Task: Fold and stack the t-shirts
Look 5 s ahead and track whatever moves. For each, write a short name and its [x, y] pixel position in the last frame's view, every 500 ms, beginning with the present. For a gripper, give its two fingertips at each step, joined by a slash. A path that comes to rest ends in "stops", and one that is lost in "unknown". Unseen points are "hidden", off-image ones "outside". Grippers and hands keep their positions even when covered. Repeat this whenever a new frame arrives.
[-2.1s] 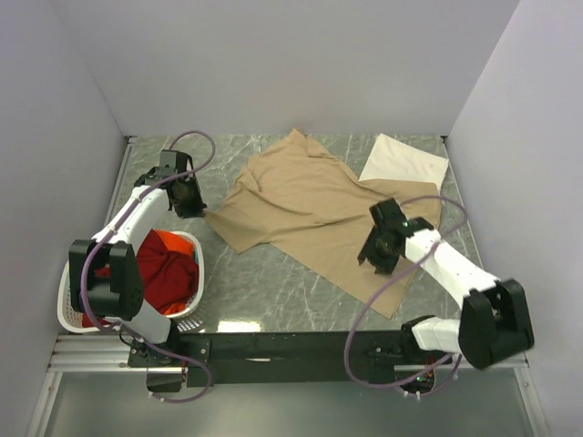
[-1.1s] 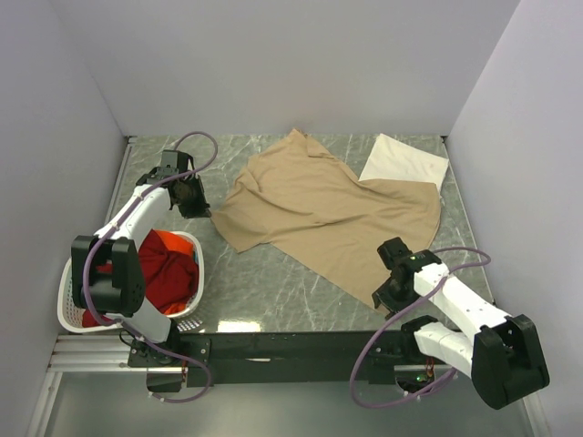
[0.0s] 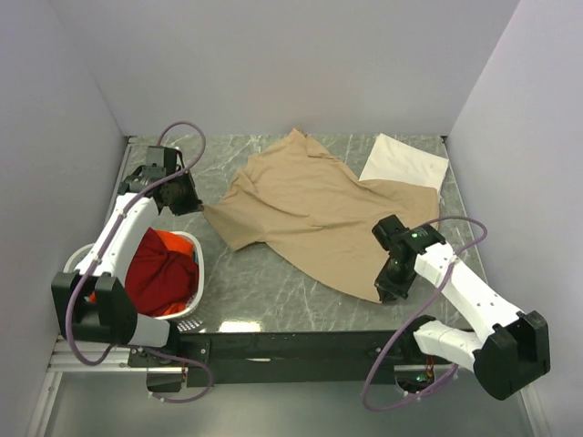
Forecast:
tan t-shirt: [326, 209] [313, 218] [311, 223] [317, 221] [322, 217] [324, 214] stops
robot's left gripper: [202, 208]/[202, 208] [189, 219]/[189, 219] [196, 223]/[196, 223] [217, 190]/[217, 190] [236, 168]/[236, 168] [241, 162]/[241, 162] [244, 155]/[244, 155] [251, 152]/[251, 152] [240, 165]/[259, 159] [208, 198]/[224, 190] [211, 202]/[222, 197]
robot's right gripper: [384, 300]/[384, 300] [374, 309]/[374, 309] [373, 325]/[373, 325] [376, 306]/[376, 306] [383, 289]/[383, 289] [393, 283]/[393, 283] [399, 269]/[399, 269] [403, 267]/[403, 267] [400, 255]/[414, 265] [401, 276]/[414, 288] [394, 277]/[407, 288]

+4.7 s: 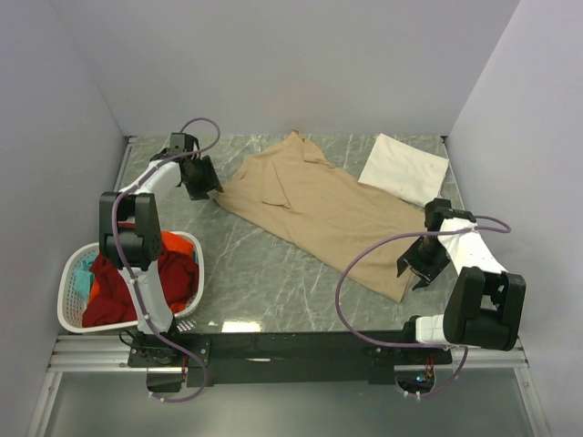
tan t-shirt: [325, 211] [325, 211] [319, 211] [311, 211] [301, 211] [300, 212] [299, 216] stops
robot's left gripper: [210, 197]/[223, 191] [212, 203]/[221, 199] [216, 199]/[217, 199] [200, 195]/[200, 195] [195, 195]/[195, 195] [195, 195]/[195, 195] [192, 194]/[192, 194] [186, 197]/[191, 194] [168, 198]/[185, 190] [217, 180]/[232, 174] [231, 196]/[244, 191]
robot's right gripper: [400, 277]/[413, 288] [389, 278]/[403, 288] [388, 281]/[402, 291] [378, 289]/[391, 296] [368, 294]/[380, 300] [362, 302]/[368, 305] [364, 310]/[364, 310] [365, 313]/[365, 313] [370, 293]/[379, 296] [365, 276]/[375, 280] [367, 274]/[375, 277]

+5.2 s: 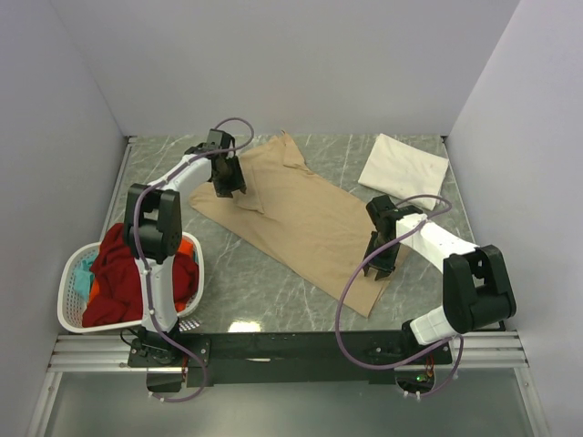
robot's left gripper: [234, 196]/[245, 192] [232, 206]/[242, 203] [239, 209]/[244, 207] [252, 199]/[252, 199] [267, 196]/[267, 196] [275, 194]/[275, 194] [281, 196]/[281, 196] [278, 193]/[293, 188] [238, 180]/[257, 171] [209, 200]/[228, 190] [203, 206]/[222, 197]
robot's right gripper: [367, 274]/[376, 278] [367, 275]/[375, 278] [367, 278]/[375, 281] [367, 279]/[375, 282] [368, 280]/[376, 283] [372, 281]/[380, 284] [372, 281]/[380, 284] [378, 274]/[388, 279] [381, 276]/[391, 282] [381, 275]/[387, 278] [383, 274]/[384, 274]

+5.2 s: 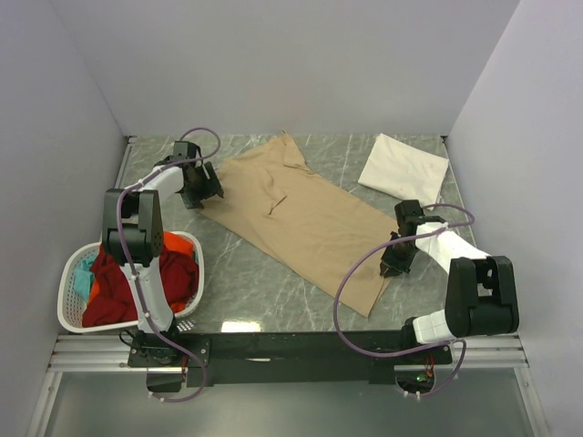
tan t-shirt: [299, 218] [299, 218] [299, 218] [299, 218] [298, 218] [298, 218] [294, 221] [287, 230] [282, 238] stops
robot's left gripper: [203, 206]/[222, 196] [202, 205]/[221, 195] [202, 205]/[221, 195] [202, 205]/[221, 195] [203, 202]/[223, 192] [213, 200]/[232, 189] [210, 210]/[229, 200] [197, 221]/[217, 210] [187, 233]/[207, 221] [180, 219]/[202, 206] [217, 180]/[238, 170]
robot's right gripper: [382, 273]/[385, 275] [383, 275]/[383, 275] [387, 279]/[387, 279] [388, 283]/[388, 283] [387, 260]/[396, 265] [362, 280]/[369, 284] [362, 284]/[367, 287] [357, 293]/[363, 297] [354, 300]/[360, 304] [361, 282]/[372, 289] [381, 259]/[392, 266]

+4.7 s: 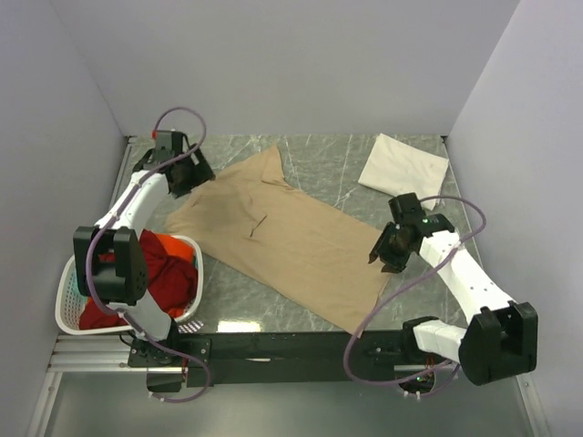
robot's left gripper: [191, 191]/[213, 178] [224, 192]/[244, 182] [249, 180]/[266, 171] [256, 179]/[272, 172] [255, 183]/[270, 176] [260, 183]/[270, 178] [264, 179]/[272, 175] [268, 177]/[271, 175] [268, 178]/[268, 178] [259, 169]/[259, 169] [244, 183]/[244, 183]
robot's right gripper: [371, 262]/[382, 269] [383, 257]/[393, 264] [402, 246]/[410, 252] [405, 241]/[410, 245] [405, 242]/[406, 242] [404, 242]/[404, 242] [403, 242]/[403, 242] [403, 242]/[403, 242] [403, 242]/[403, 242] [398, 243]/[398, 243] [385, 255]/[385, 255]

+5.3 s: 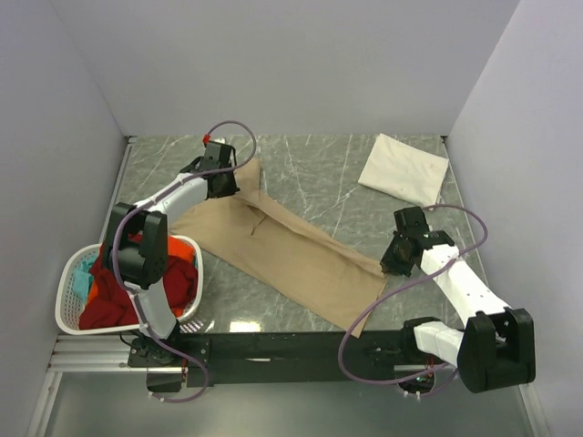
tan t-shirt: [276, 249] [275, 251] [275, 252] [275, 253] [275, 253] [275, 253] [278, 252] [288, 252] [310, 259] [314, 259] [314, 259]
robot's left gripper: [232, 192]/[232, 192] [225, 205]/[225, 205] [222, 210]/[222, 210] [222, 212]/[222, 212] [223, 214]/[223, 214] [223, 215]/[223, 215] [224, 223]/[224, 223] [234, 228]/[234, 228] [261, 249]/[265, 247] [248, 243]/[269, 238] [227, 231]/[248, 223]
robot's right gripper: [384, 270]/[384, 270] [380, 278]/[380, 278] [382, 287]/[382, 287] [378, 281]/[383, 284] [370, 281]/[377, 285] [376, 283]/[384, 288] [379, 284]/[379, 284] [395, 276]/[395, 276] [416, 268]/[416, 268] [427, 257]/[439, 264] [376, 235]/[387, 242]

